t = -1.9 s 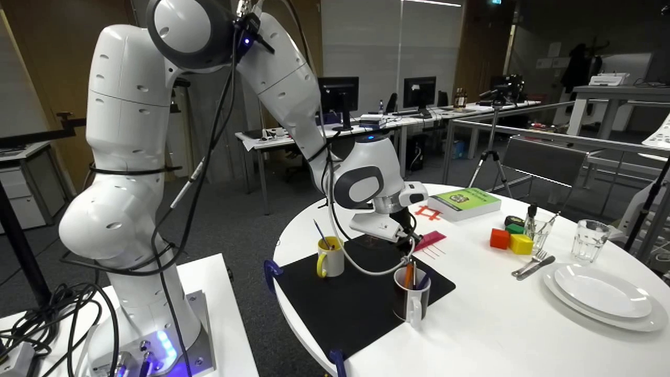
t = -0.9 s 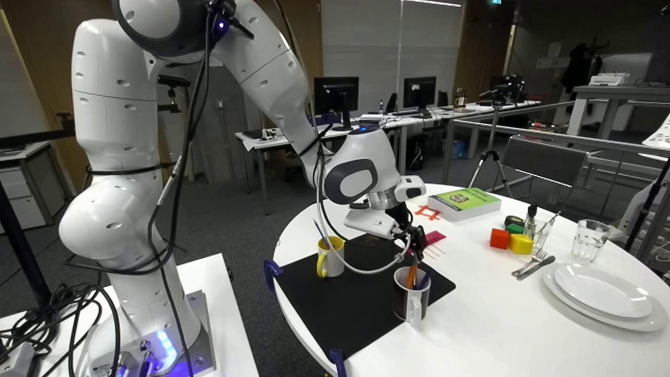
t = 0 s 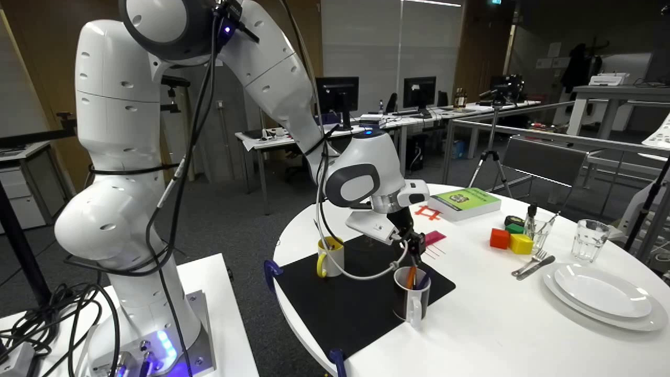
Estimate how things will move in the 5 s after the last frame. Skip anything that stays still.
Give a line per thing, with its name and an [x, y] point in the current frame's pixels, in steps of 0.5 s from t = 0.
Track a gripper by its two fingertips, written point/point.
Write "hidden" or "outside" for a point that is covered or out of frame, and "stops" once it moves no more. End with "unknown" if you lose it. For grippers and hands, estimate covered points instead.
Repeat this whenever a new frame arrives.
orange pen: [409, 284] [409, 284] [411, 284] [412, 283] [413, 278] [414, 266] [413, 247] [390, 232] [366, 217] [348, 209] [345, 217]
gripper: [418, 264]/[400, 256] [425, 266]/[409, 258] [423, 266]/[419, 264] [422, 265]/[420, 264] [423, 259]/[421, 258] [422, 247]/[420, 246] [421, 221]/[419, 220] [391, 194]/[389, 194] [367, 184]/[365, 184] [346, 187]/[344, 187] [350, 186]/[349, 186]

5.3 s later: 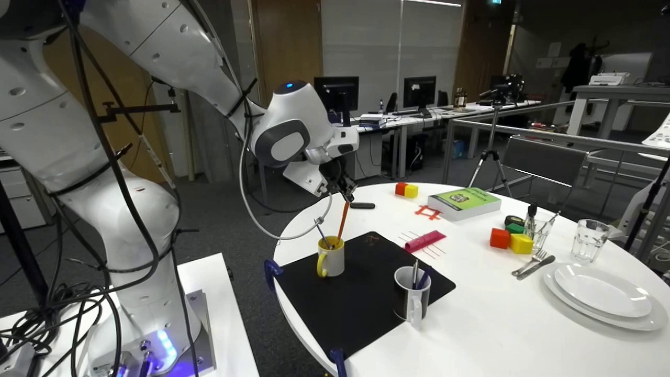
orange pen: [342, 222] [342, 223] [342, 223] [341, 226] [340, 228] [336, 237] [333, 248] stops
gripper: [352, 200]/[350, 199] [350, 207]/[348, 206] [352, 202]/[349, 201] [351, 202]/[349, 201] [349, 210]/[347, 209] [344, 219]/[342, 218] [348, 225]/[336, 219] [372, 218]/[350, 208] [391, 225]/[367, 214] [413, 243]/[384, 234] [418, 249]/[386, 242]

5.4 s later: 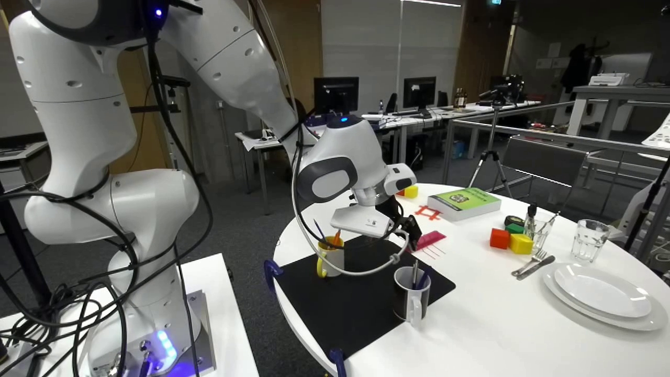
gripper: [414, 250]/[382, 242] [414, 245]/[382, 240] [415, 250]/[382, 245] [414, 251]/[381, 246] [416, 248]/[384, 243] [422, 247]/[389, 242] [423, 255]/[389, 249] [427, 258]/[394, 252] [425, 261]/[392, 254] stops

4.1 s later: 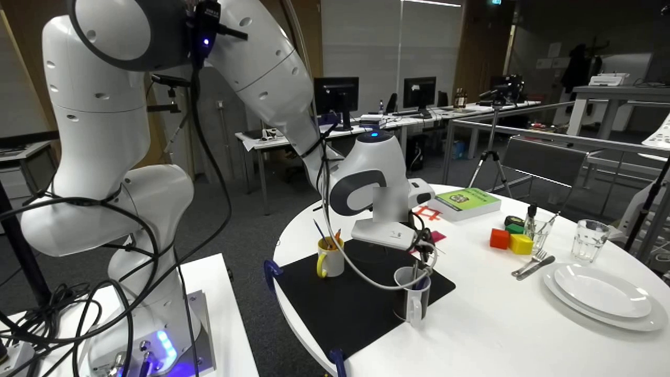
gripper: [424, 261]/[392, 254] [424, 260]/[391, 253] [420, 262]/[388, 254] [425, 262]/[393, 253] [428, 258]/[395, 249] [422, 264]/[390, 255] [430, 263]/[397, 254] [433, 263]/[401, 253] [429, 264]/[398, 255] [430, 266]/[404, 259] [424, 264]/[417, 262]

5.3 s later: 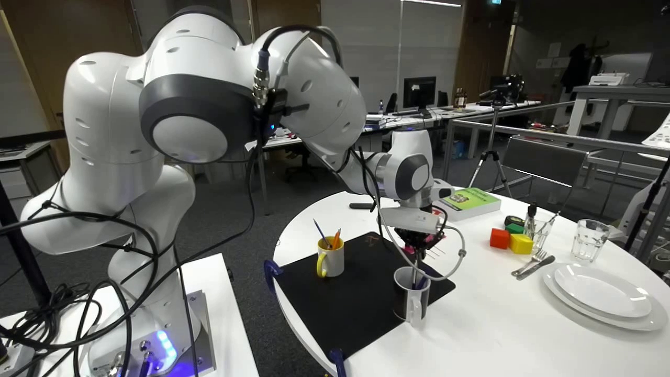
grey pen: [414, 285] [414, 285] [414, 285] [416, 283] [417, 278] [419, 269] [421, 256] [421, 237] [403, 219] [383, 215] [361, 216]
gripper: [422, 260]/[421, 260] [433, 262]/[414, 258] [432, 267]/[409, 262] [421, 266]/[416, 265] [419, 264]/[417, 264] [423, 253]/[421, 253] [425, 242]/[423, 242] [424, 215]/[422, 215] [408, 196]/[406, 196] [378, 187]/[377, 187] [356, 190]/[355, 190]

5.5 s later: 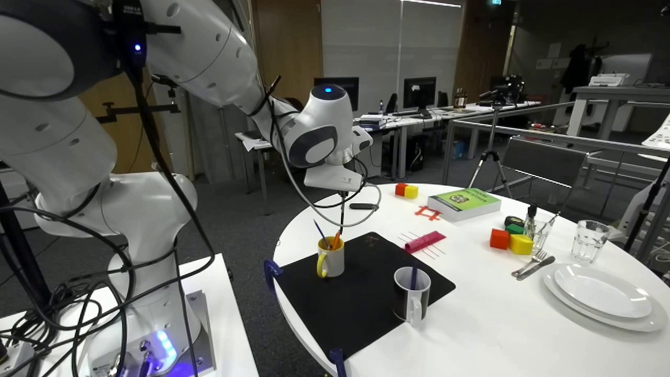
grey pen: [341, 218] [338, 227] [333, 241] [332, 249] stops
gripper: [346, 195]/[344, 195] [342, 206]/[341, 206] [337, 221]/[335, 220] [338, 232]/[335, 231] [354, 233]/[336, 230] [379, 226]/[350, 223] [403, 238]/[371, 235] [426, 258]/[390, 254] [435, 262]/[400, 256] stops

